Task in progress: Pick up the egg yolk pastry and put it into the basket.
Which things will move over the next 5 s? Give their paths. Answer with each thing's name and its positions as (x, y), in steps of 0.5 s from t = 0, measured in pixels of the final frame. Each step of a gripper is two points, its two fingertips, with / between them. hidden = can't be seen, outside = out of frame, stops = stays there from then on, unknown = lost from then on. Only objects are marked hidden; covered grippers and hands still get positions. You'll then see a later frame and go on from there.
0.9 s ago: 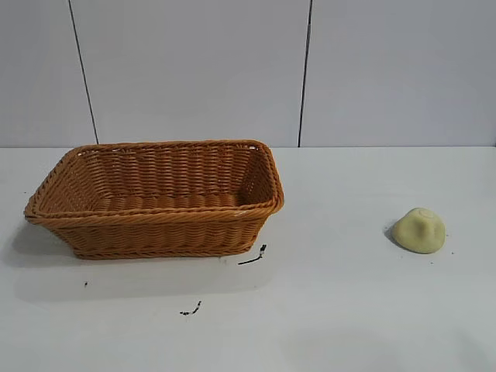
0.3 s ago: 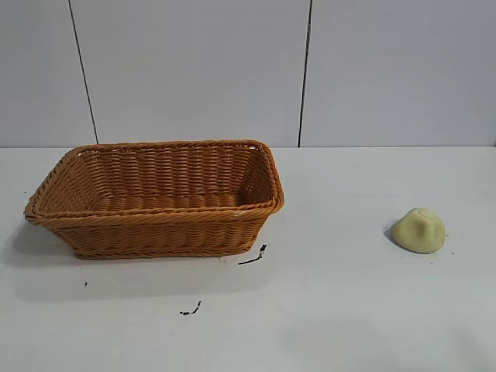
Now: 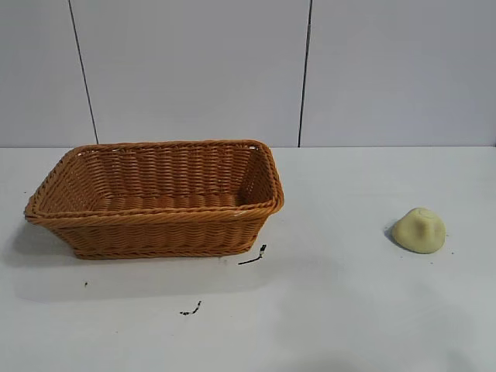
pale yellow egg yolk pastry: (419, 231) (419, 231) (419, 231) (419, 231) (419, 231) (420, 226) (389, 148) (314, 79) (188, 137) (173, 172) (171, 194)
black robot gripper: outside outside (405, 170)/(484, 167) (390, 220)/(463, 216) (381, 237)/(451, 233) (406, 234)/(436, 225) (381, 157)/(402, 145) (307, 88)/(328, 75) (183, 147)/(199, 134) (160, 176)/(187, 164) (146, 146)/(204, 131)

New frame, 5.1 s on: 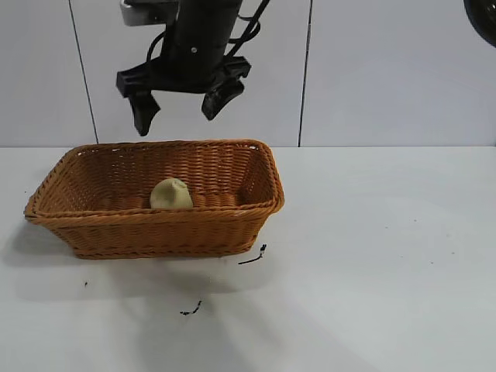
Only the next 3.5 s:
black robot gripper: (143, 136)/(209, 120) (291, 105)/(349, 100) (338, 102)/(403, 100) (384, 101)/(456, 99) outside outside outside outside

